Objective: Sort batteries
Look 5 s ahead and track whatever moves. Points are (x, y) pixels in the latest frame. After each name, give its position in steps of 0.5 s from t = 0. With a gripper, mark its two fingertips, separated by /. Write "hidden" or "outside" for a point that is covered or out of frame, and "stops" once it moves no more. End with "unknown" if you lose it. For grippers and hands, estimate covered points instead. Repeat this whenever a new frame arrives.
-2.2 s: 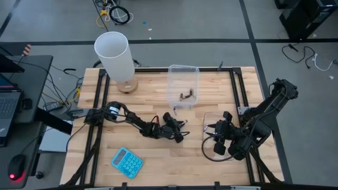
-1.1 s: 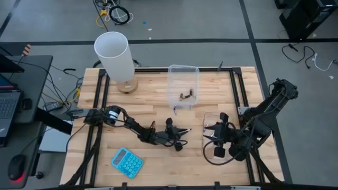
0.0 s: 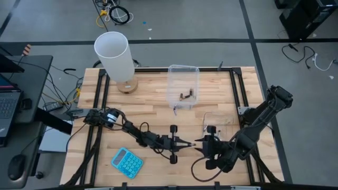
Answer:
silver battery: (193, 145) (194, 145) (195, 145) (195, 144) (196, 144) (203, 140) (213, 135) hidden hidden hidden hidden
robot's left gripper: (190, 143)/(190, 144) (193, 145)/(193, 146) (193, 144)/(193, 145) (193, 144)/(193, 146) (194, 142)/(194, 146) (194, 139)/(194, 145) (194, 139)/(194, 144) (191, 135)/(192, 140) (181, 126)/(184, 129) (173, 120)/(177, 123) (178, 126)/(181, 129)
robot's right gripper: (195, 148)/(195, 141) (195, 147)/(195, 141) (195, 147)/(195, 142) (195, 145)/(195, 144) (195, 145)/(195, 144) (202, 144)/(202, 143) (221, 134)/(221, 133) (220, 142)/(220, 141) (223, 143)/(223, 142) (222, 144)/(223, 141) (219, 145)/(219, 142)

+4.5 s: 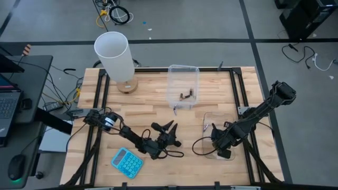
robot's left gripper: (173, 120)/(177, 123) (178, 126)/(181, 129) (185, 132)/(187, 136) (175, 122)/(178, 127) (163, 112)/(166, 114) (174, 113)/(177, 116) (174, 112)/(177, 114) (173, 111)/(178, 113) (172, 116)/(176, 119) (174, 113)/(179, 116) (174, 111)/(179, 114)
robot's right gripper: (222, 144)/(223, 141) (219, 145)/(219, 142) (213, 145)/(213, 142) (212, 144)/(213, 141) (211, 142)/(211, 139) stops

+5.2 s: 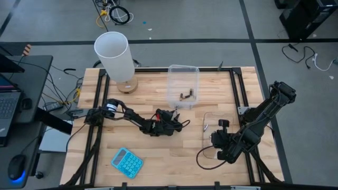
silver battery: (176, 111) (175, 112) (174, 113) (156, 109) (132, 102) hidden hidden hidden (143, 117) hidden (146, 117)
robot's left gripper: (173, 111)/(178, 114) (172, 112)/(174, 114) (172, 117)/(172, 117) (172, 123)/(172, 123) (174, 126)/(174, 126) (150, 117)/(150, 117) (138, 116)/(140, 119) (140, 115)/(142, 119) (140, 118)/(141, 119) (145, 121)/(145, 121) (149, 122)/(149, 123)

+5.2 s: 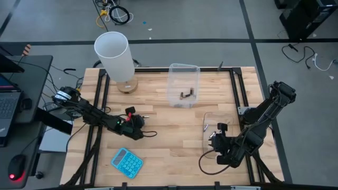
silver battery: (146, 117) (146, 116) (146, 117) (148, 117) (149, 118) (150, 119) (150, 119) (151, 119) (151, 119) (151, 119) (153, 120)
robot's left gripper: (144, 118)/(144, 120) (143, 114)/(144, 119) (143, 115)/(144, 119) (144, 118)/(144, 118) (149, 120)/(149, 120) (148, 119)/(149, 121) (148, 118)/(149, 122) (148, 119)/(148, 121) (148, 119)/(148, 120) (150, 119)/(150, 120) (152, 120)/(152, 120)

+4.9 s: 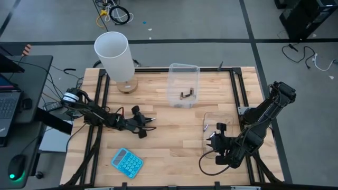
silver battery: (153, 119) (156, 123) (166, 129) (179, 132) (185, 134) stops
robot's left gripper: (151, 119)/(151, 120) (155, 122)/(155, 123) (165, 129)/(165, 130) (177, 132)/(177, 133) (183, 133)/(183, 133) stops
robot's right gripper: (207, 144)/(207, 141) (204, 143)/(204, 140) (196, 141)/(196, 138) (189, 138)/(189, 133) (188, 137)/(189, 131) (188, 137)/(188, 131) (187, 136)/(188, 130) (186, 135)/(186, 130) stops

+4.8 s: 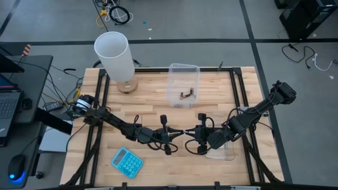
silver battery: (186, 132) (185, 132) (186, 132) (196, 134) (209, 135) hidden hidden hidden hidden hidden hidden
robot's right gripper: (186, 133)/(186, 131) (186, 133)/(186, 131) (188, 132)/(188, 131) (196, 134)/(196, 133) (214, 139)/(214, 138) (223, 143)/(223, 142) (224, 150)/(224, 149) (224, 150)/(224, 148) (224, 150)/(224, 148) (224, 150)/(224, 148) (220, 150)/(220, 148)

